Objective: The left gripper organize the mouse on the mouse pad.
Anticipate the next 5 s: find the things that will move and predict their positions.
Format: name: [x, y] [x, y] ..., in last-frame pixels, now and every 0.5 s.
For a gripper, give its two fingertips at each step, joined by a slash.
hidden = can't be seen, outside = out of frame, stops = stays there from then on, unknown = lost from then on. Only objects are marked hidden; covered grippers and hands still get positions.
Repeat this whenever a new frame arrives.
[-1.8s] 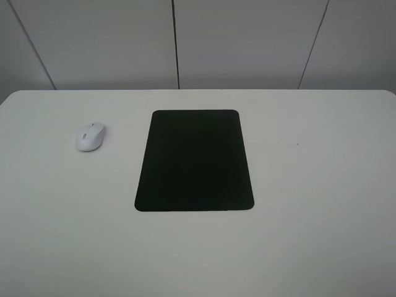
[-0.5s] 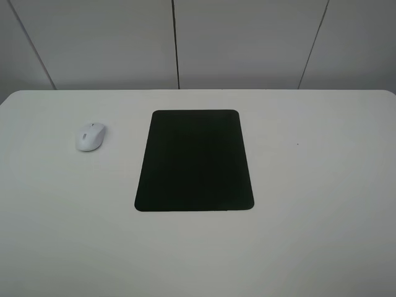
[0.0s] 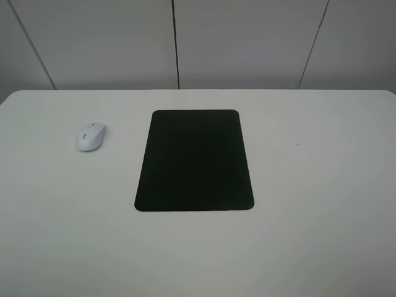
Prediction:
left gripper: outside outside outside [0, 116]/[34, 114] [12, 119]/[47, 118] [31, 124]/[66, 122] [51, 129]/[86, 127] [64, 133]/[99, 130] [72, 138]/[105, 134] [74, 144]/[107, 140] [74, 144]/[105, 141]

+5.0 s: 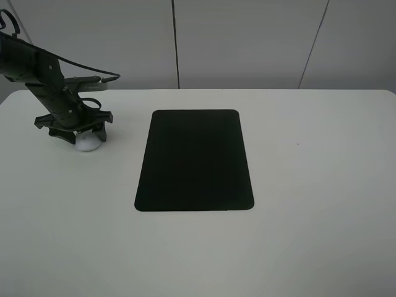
white computer mouse: [90, 137] [90, 136] [89, 136] [86, 130] [116, 121] [160, 124] [184, 136] [192, 140] [194, 143] stops
left gripper: [74, 144]/[105, 141] [75, 142]/[104, 140] [74, 142]/[103, 140] [71, 138]/[101, 133] [101, 129]/[131, 124] [145, 130]/[175, 126] [170, 141]/[199, 139] [178, 144]/[206, 142] [180, 147]/[207, 145] stops

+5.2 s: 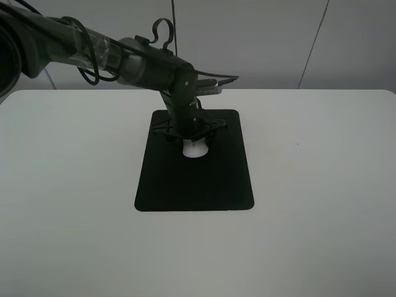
left gripper: [180, 146]/[210, 145] [177, 141]/[211, 141] [175, 119]/[212, 120] [167, 78]/[207, 81] [138, 61]/[181, 68] [65, 67]/[109, 73] [0, 82]/[43, 85] outside outside outside outside

